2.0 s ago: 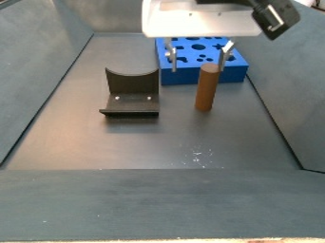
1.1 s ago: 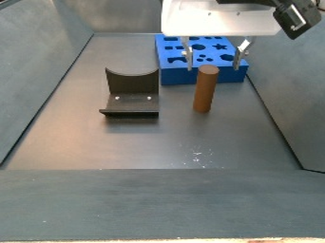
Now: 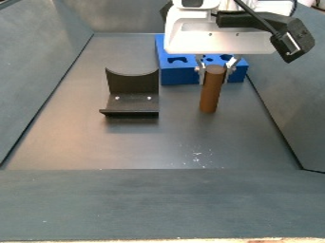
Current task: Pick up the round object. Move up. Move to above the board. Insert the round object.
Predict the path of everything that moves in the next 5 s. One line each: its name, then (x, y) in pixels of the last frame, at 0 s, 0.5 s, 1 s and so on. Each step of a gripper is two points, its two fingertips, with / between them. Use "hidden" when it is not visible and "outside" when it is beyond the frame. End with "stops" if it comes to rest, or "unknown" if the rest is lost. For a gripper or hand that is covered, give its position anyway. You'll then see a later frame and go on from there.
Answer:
brown cylinder: (212, 89) (212, 89) (212, 89) (213, 89) (213, 89) (213, 89) (211, 87) (208, 84) (205, 81) (203, 78) (198, 66)
gripper: (204, 82)/(221, 82) (203, 82)/(220, 82) (203, 81)/(220, 81) (205, 83)/(222, 83) (205, 82)/(222, 82) (205, 82)/(222, 82) (205, 82)/(222, 82) (205, 82)/(222, 82) (205, 82)/(222, 82) (198, 79)/(216, 79) (187, 55)/(208, 57)

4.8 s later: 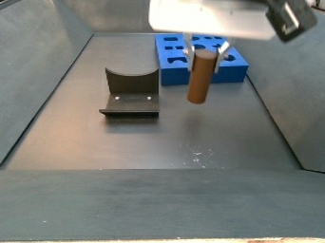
brown cylinder: (201, 77) (192, 50) (185, 21) (184, 2) (185, 2) (184, 2) (183, 2) (184, 8) (189, 16) (193, 25) (197, 28)
gripper: (192, 66)/(211, 67) (182, 37)/(204, 39) outside/(200, 1) outside outside outside outside outside (188, 1)/outside (189, 16)/(202, 15) (190, 21)/(203, 20)

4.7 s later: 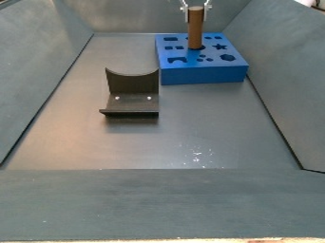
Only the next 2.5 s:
brown cylinder: (195, 28) (198, 28) (200, 28) (202, 28) (197, 32) (198, 39)
gripper: (188, 20)/(202, 19) (191, 21)/(204, 20) (191, 22)/(205, 21) (196, 22)/(209, 21) (190, 26)/(203, 25) (191, 32)/(204, 32)

